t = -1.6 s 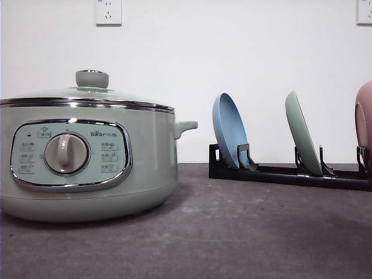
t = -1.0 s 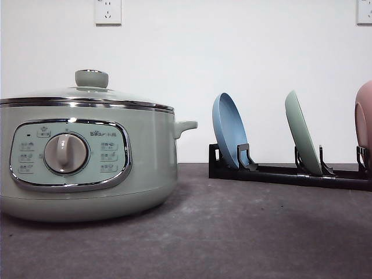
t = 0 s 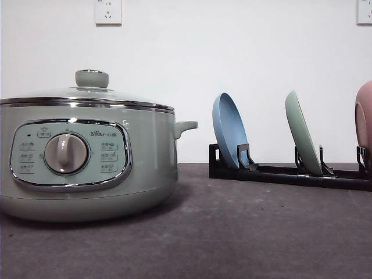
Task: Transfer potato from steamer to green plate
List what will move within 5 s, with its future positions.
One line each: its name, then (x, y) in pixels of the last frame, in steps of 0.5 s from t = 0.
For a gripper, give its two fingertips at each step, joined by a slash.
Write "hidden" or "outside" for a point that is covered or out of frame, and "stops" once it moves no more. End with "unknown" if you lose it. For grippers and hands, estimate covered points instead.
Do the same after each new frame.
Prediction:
green plate: (303, 133) (303, 133) (303, 133) (303, 133) (303, 133) (303, 133) (303, 133) (303, 133) (302, 133) (298, 112) (302, 58)
right gripper: outside outside outside outside (314, 0)/(344, 2) (292, 34)/(323, 42) (278, 74)/(307, 82) (277, 102)/(300, 107) (283, 103)/(291, 102) (278, 81)/(285, 79) (278, 33)/(287, 31)

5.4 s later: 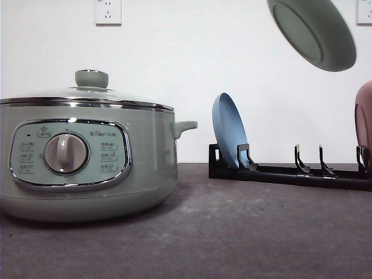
green plate: (312, 27) (305, 41) (302, 132) (299, 194) (296, 217) (298, 225) stops
left gripper: outside outside outside outside outside outside outside outside outside (64, 38)/(106, 21) (68, 51)/(107, 38)
right gripper: outside (276, 16)/(280, 13) (278, 128)/(282, 121) (276, 206)/(279, 197) (256, 217)/(265, 203) (212, 160)/(235, 139) outside outside outside outside outside

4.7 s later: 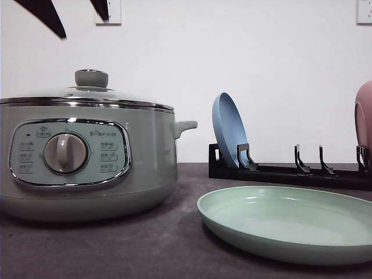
glass steamer lid: (87, 95) (87, 95) (87, 95) (87, 95) (85, 92) (61, 55) (10, 32) (2, 34) stops
left gripper: (64, 38)/(106, 21) (70, 60)/(108, 49) (76, 81)/(109, 76) (75, 86)/(105, 84) (75, 83)/(104, 80) (47, 41)/(76, 38) (2, 13)/(24, 14) outside outside outside outside
right gripper: outside outside outside outside outside outside outside outside (119, 21)/(146, 37) (77, 95)/(116, 106) (77, 121)/(117, 130)

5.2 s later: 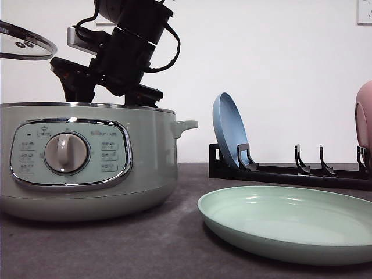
glass steamer lid: (1, 35) (1, 35) (1, 35) (2, 34) (4, 30) (11, 26) (19, 25) (35, 29) (52, 36) (70, 42) (85, 74)
orange-brown potato: hidden hidden hidden (120, 87) (198, 14) (268, 50) (303, 143) (307, 176) (306, 191) (305, 206) (305, 206)
left gripper: outside outside outside outside outside outside outside outside outside (52, 17)/(83, 15) (72, 51)/(102, 53)
right gripper: (77, 131)/(117, 140) (81, 142)/(120, 148) (85, 148)/(116, 153) (87, 98)/(121, 100) outside (259, 60)/(307, 63) (277, 140)/(326, 140) (276, 137)/(327, 142) (268, 108)/(322, 119) (261, 80)/(317, 96) (270, 33)/(323, 49)

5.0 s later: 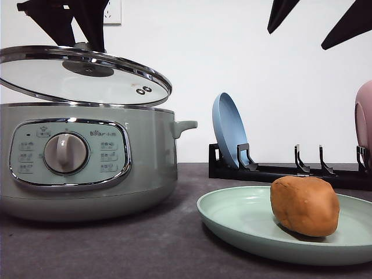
glass steamer lid: (85, 74) (87, 85) (88, 91) (88, 94) stops
left gripper: (72, 51)/(102, 53) (78, 67)/(107, 70) (79, 79)/(106, 78) (80, 86)/(106, 83) (80, 87)/(106, 85) (76, 65)/(108, 61) outside outside outside outside outside
right gripper: (270, 33)/(323, 49) (271, 35)/(324, 50) (272, 37)/(326, 52) (273, 38)/(327, 52) (273, 38)/(326, 52) (274, 41)/(327, 54) (266, 39)/(317, 64) (276, 46)/(311, 68) (291, 56)/(304, 66) (295, 58)/(302, 64) (295, 58)/(302, 64)

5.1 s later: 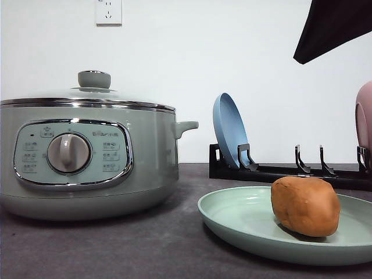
right gripper: (295, 58)/(302, 64) (295, 58)/(302, 64) (295, 58)/(302, 64) (295, 58)/(302, 64) (295, 58)/(302, 64) (296, 53)/(303, 59) (302, 36)/(309, 41) outside outside outside outside

